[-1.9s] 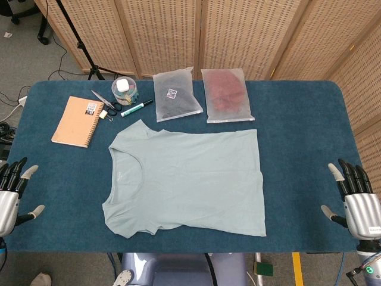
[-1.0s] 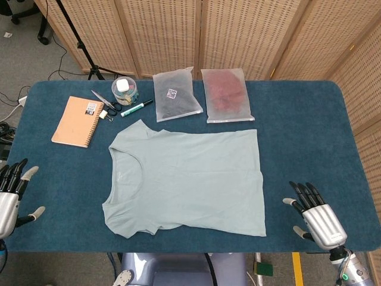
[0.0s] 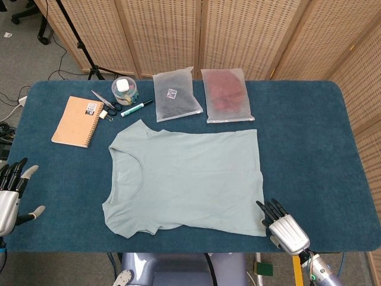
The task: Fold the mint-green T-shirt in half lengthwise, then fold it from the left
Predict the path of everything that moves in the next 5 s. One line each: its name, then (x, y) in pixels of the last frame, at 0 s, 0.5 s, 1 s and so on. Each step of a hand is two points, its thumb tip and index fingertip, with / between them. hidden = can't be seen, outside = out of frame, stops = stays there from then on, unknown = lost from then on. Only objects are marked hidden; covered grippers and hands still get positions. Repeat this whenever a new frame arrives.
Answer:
left robot hand: (44, 207)/(37, 166) (44, 207)/(37, 166) (45, 206)/(38, 166) (45, 207)/(39, 166) (53, 209)/(52, 170) (77, 224)/(81, 203) (100, 235)/(105, 224) (112, 236)/(116, 226) (118, 235)/(123, 225) (120, 233)/(125, 224) (117, 231)/(122, 225)
right robot hand: (271, 237)/(263, 223) (266, 238)/(257, 225) (261, 237)/(252, 225) (261, 234)/(254, 225) (261, 232)/(254, 224) (262, 229)/(255, 221) (263, 227)/(257, 219) stops

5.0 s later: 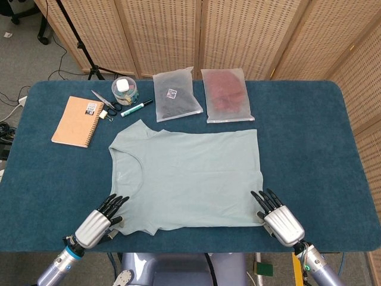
mint-green T-shirt: (183, 181) (182, 184) (180, 192) (178, 209) (179, 213) (178, 198) (178, 192) (177, 188) (177, 185) stops
left robot hand: (117, 231)/(122, 225) (115, 238)/(121, 232) (112, 250)/(118, 244) (105, 268)/(112, 263) (107, 258)/(113, 253) (111, 217)/(115, 211) (115, 189)/(119, 183) (115, 172)/(118, 166) (112, 168)/(115, 161) stops
right robot hand: (264, 225)/(259, 219) (261, 235)/(254, 229) (259, 250)/(251, 245) (260, 270)/(252, 265) (262, 263)/(255, 258) (263, 222)/(255, 216) (249, 198)/(242, 191) (245, 179)/(240, 172) (249, 172)/(244, 165) (250, 169)/(246, 162) (255, 167)/(245, 149)

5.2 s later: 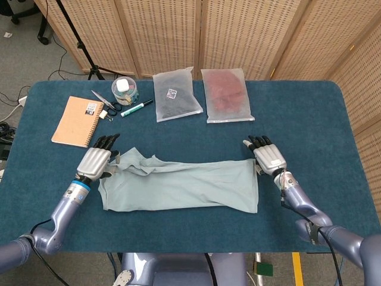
left robot hand: (115, 168)/(118, 161) (115, 166)/(118, 160) (115, 165)/(119, 150) (111, 164)/(118, 141) (103, 170)/(111, 149) (94, 181)/(106, 169) (98, 183)/(109, 173) (101, 183)/(110, 173) (104, 181)/(112, 174) (107, 180)/(114, 175) (110, 179)/(115, 175)
right robot hand: (257, 167)/(244, 141) (269, 172)/(258, 144) (285, 183)/(277, 153) (294, 189)/(288, 159) stops

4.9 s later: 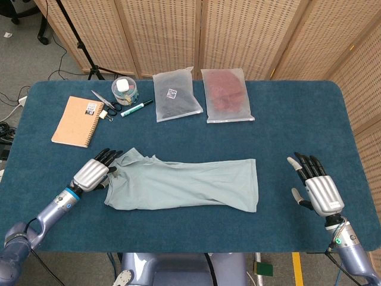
mint-green T-shirt: (179, 183) (179, 183) (166, 182) (127, 178) (113, 177) (129, 178) (142, 179) (149, 178) (151, 177) stops
left robot hand: (110, 179)/(116, 175) (107, 177)/(113, 173) (88, 175)/(94, 170) (46, 166)/(52, 160) (33, 163)/(39, 157) (76, 160)/(85, 153) (125, 165)/(133, 158) (154, 171)/(163, 164) (167, 174)/(176, 166) (173, 173)/(191, 155) (157, 167)/(178, 145)
right robot hand: (293, 189)/(288, 158) (293, 188)/(288, 159) (293, 189)/(288, 159) (292, 189)/(286, 160) (291, 199)/(286, 160) (292, 198)/(289, 159) (295, 197)/(294, 157) stops

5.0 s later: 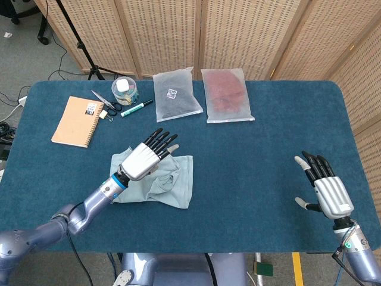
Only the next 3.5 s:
left robot hand: (157, 167)/(178, 145) (143, 183)/(163, 161) (155, 187)/(179, 164) (170, 192)/(193, 170) (167, 189)/(189, 166) (152, 179)/(170, 152) (119, 173)/(130, 142) (79, 181)/(80, 146)

